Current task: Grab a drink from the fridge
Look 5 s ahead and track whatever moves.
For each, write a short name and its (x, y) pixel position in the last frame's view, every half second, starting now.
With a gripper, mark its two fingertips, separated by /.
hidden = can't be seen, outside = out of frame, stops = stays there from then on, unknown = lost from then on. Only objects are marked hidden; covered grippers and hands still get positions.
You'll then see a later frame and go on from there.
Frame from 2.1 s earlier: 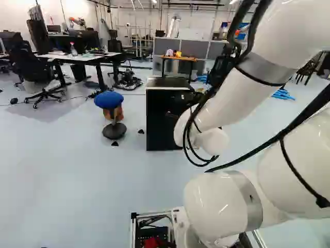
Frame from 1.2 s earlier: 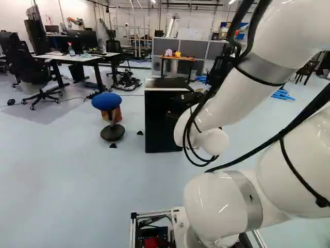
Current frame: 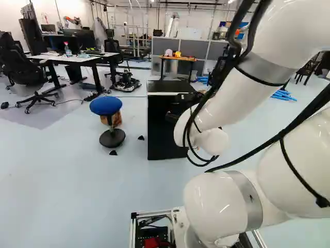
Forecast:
black mini fridge door: (172, 129) (174, 132) (177, 135) (181, 137) (185, 140) stops
robot's right gripper: (169, 112)/(191, 112) (169, 112)/(191, 112) (169, 112)/(191, 112) (169, 112)/(191, 112) (169, 112)/(191, 112) (169, 112)/(191, 112) (169, 112)/(191, 112) (170, 110)/(193, 113) (166, 110)/(188, 112) (161, 110)/(183, 113) (159, 111)/(181, 114)

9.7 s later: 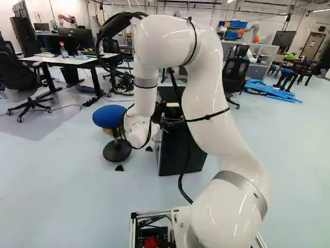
black mini fridge door: (187, 142) (187, 142) (187, 144) (188, 145) (188, 146) (189, 147) (190, 150) (192, 153) (194, 156) (197, 158) (202, 161)
robot's right gripper: (166, 107)/(183, 115) (167, 108)/(184, 116) (168, 108)/(185, 117) (169, 109)/(186, 118) (171, 110)/(188, 120) (173, 113)/(191, 123) (176, 117)/(195, 127) (181, 121)/(200, 131) (188, 123)/(207, 136) (196, 125)/(214, 140) (205, 130)/(220, 148)

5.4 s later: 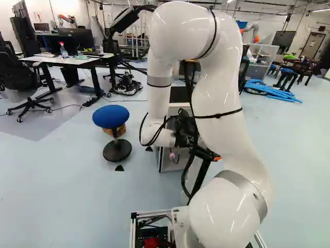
black mini fridge door: (206, 163) (212, 165) (219, 166) (225, 166) (231, 165) (238, 163) (243, 161) (246, 158) (248, 156) stops
robot's right gripper: (211, 134)/(224, 155) (219, 141)/(226, 165) (224, 145)/(224, 169) (227, 145)/(221, 167) (237, 143)/(225, 161) (248, 141)/(233, 156) (259, 134)/(245, 151) (258, 126)/(250, 145) (256, 123)/(251, 142) (257, 122)/(255, 141) (249, 120)/(251, 140)

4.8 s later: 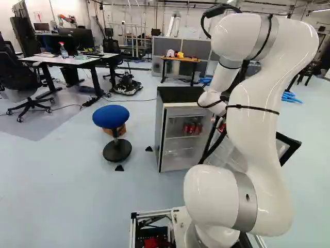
robot's right gripper: (253, 121)/(254, 140) (245, 120)/(248, 139) (245, 119)/(248, 138) (246, 118)/(248, 136) (247, 117)/(251, 136) (248, 114)/(258, 133) (239, 109)/(254, 126) (227, 106)/(247, 120) (213, 104)/(235, 115) (199, 106)/(221, 113) (190, 111)/(211, 115)

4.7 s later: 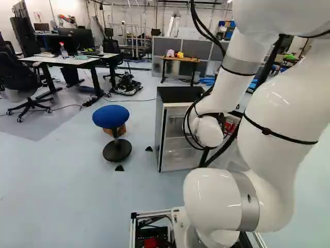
robot's right gripper: (194, 108)/(216, 113) (189, 114)/(210, 118) (187, 123)/(207, 127) (183, 130)/(203, 133) (181, 133)/(200, 136) (182, 133)/(200, 136) (182, 132)/(199, 135) (181, 131)/(198, 134) stops

